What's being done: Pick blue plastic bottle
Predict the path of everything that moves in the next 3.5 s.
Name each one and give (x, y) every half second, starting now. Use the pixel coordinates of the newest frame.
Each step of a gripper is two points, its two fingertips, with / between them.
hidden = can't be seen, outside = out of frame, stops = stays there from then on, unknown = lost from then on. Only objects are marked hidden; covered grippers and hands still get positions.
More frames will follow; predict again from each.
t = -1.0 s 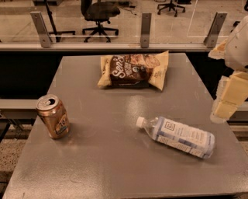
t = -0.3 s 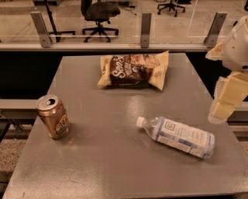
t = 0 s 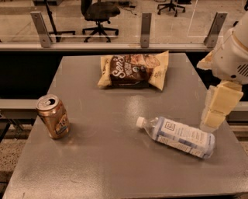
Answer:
clear plastic bottle with blue label: (179, 137) (179, 137) (179, 137) (178, 138) (178, 140) (177, 135) (178, 110) (179, 88)
robot gripper: (207, 130)/(198, 66) (196, 144)/(189, 81) (188, 158)/(181, 96) (183, 158)/(179, 111) (179, 157)/(176, 126) (180, 149)/(178, 124) (183, 124)/(180, 100) (185, 102)/(181, 79)

